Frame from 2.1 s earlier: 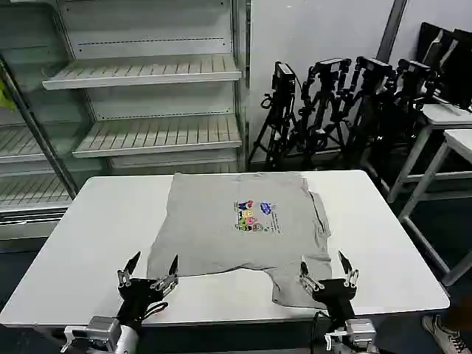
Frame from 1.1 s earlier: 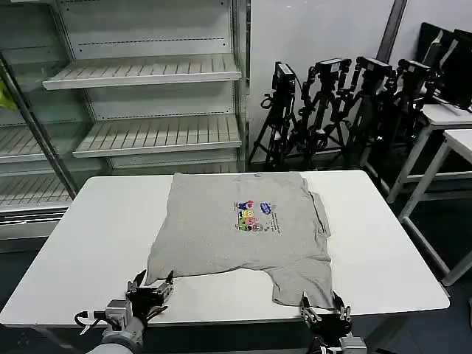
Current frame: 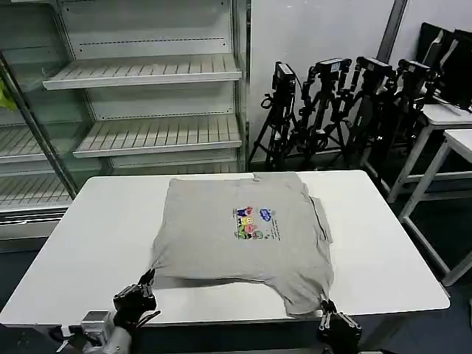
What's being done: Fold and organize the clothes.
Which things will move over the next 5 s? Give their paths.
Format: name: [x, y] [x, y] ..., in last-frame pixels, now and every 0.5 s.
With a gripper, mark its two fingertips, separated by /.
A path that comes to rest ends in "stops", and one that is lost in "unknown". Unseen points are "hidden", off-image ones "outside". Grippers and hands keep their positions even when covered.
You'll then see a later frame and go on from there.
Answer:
gray printed shirt: [247, 236] [246, 239] [246, 233] [242, 232] [238, 230] [239, 229] [240, 229] [240, 229] [241, 231] [242, 236] [241, 249]
robot's left gripper: [152, 274]/[153, 274] [135, 268]/[136, 268] [139, 263]/[139, 263] [152, 256]/[152, 256] [158, 244]/[158, 244] [145, 235]/[172, 240] [140, 242]/[167, 245] [154, 259]/[154, 259] [159, 267]/[160, 267] [160, 269]/[161, 269] [149, 286]/[159, 287]
robot's right gripper: [321, 287]/[321, 287] [335, 274]/[335, 274] [331, 247]/[331, 247] [319, 225]/[319, 225] [310, 226]/[310, 226] [293, 228]/[319, 225] [302, 227]/[330, 224] [323, 242]/[323, 242] [319, 254]/[319, 254] [321, 259]/[321, 259] [311, 274]/[341, 270]

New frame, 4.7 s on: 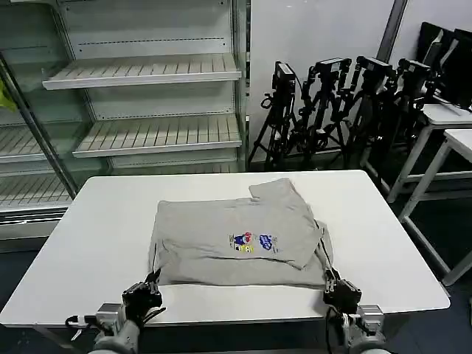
gray printed shirt: [242, 240] [240, 256] [240, 257] [240, 257] [240, 257] [239, 257] [236, 255] [235, 253] [235, 253] [236, 258] [237, 267]
robot's left gripper: [158, 273]/[159, 273] [133, 294]/[164, 294] [119, 272]/[151, 273] [130, 233]/[159, 234] [145, 219]/[170, 221] [146, 218]/[170, 217] [157, 220]/[158, 220] [156, 220]/[157, 220] [152, 214]/[153, 214] [154, 225]/[155, 225] [155, 252]/[155, 253]
robot's right gripper: [325, 262]/[325, 262] [313, 271]/[344, 267] [319, 238]/[350, 236] [304, 200]/[329, 199] [292, 181]/[314, 180] [283, 182]/[304, 183] [287, 189]/[287, 189] [284, 187]/[284, 187] [291, 174]/[291, 174] [301, 186]/[301, 186] [314, 220]/[314, 220]

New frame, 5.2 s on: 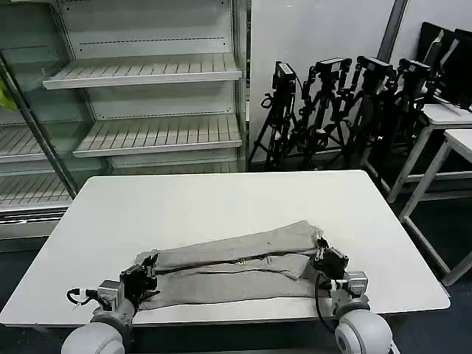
gray printed shirt: [237, 269] [238, 269] [238, 269] [239, 269] [239, 270] [209, 271] [170, 271] [198, 268] [216, 266] stops
robot's left gripper: [141, 256]/[168, 259] [134, 260]/[162, 261] [138, 270]/[165, 265] [157, 273]/[158, 273] [158, 275]/[159, 275] [128, 268]/[129, 267] [85, 255]/[85, 255] [168, 239]/[168, 238] [219, 246]/[228, 229] [223, 247]/[234, 231] [176, 266]/[195, 256]
robot's right gripper: [301, 233]/[327, 230] [306, 240]/[334, 237] [310, 243]/[339, 241] [311, 246]/[341, 245] [312, 247]/[343, 247] [316, 247]/[348, 247] [314, 249]/[345, 250] [318, 256]/[350, 257] [321, 260]/[353, 261] [320, 259]/[351, 260] [317, 259]/[348, 260]

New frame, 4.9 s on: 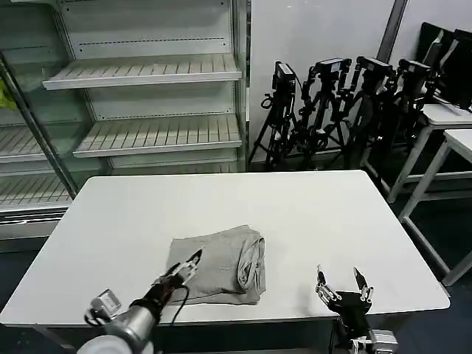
gray printed shirt: [217, 267] [217, 267] [217, 267] [217, 267] [181, 262] [146, 256] [121, 250] [140, 240] [223, 234] [252, 232] [258, 232]
robot's left gripper: [185, 263]/[203, 252] [162, 271]/[181, 262] [172, 271]/[188, 262] [187, 261]/[188, 260] [190, 259]/[191, 259] [182, 256]/[182, 255] [80, 230]/[81, 230] [126, 221]/[127, 221] [260, 237]/[263, 237] [277, 210]/[301, 210] [245, 193]/[269, 191]
robot's right gripper: [317, 259]/[348, 260] [321, 262]/[352, 263] [324, 266]/[355, 267] [324, 268]/[356, 269] [324, 269]/[357, 271] [325, 266]/[358, 268] [318, 260]/[349, 262] [322, 261]/[354, 263] [332, 270]/[364, 273] [327, 267]/[360, 269] [321, 258]/[354, 258]

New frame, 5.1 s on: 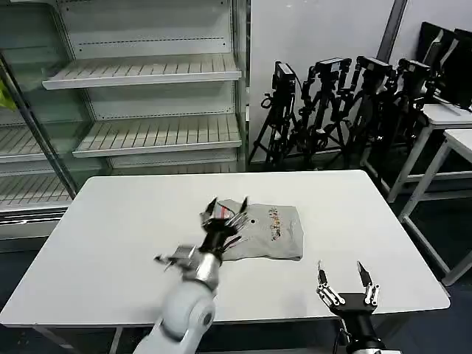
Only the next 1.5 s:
robot's left gripper: [229, 197]/[254, 196] [172, 231]/[203, 233] [163, 247]/[196, 251] [159, 253]/[193, 256]
robot's right gripper: [318, 256]/[351, 255] [316, 248]/[349, 246] stops

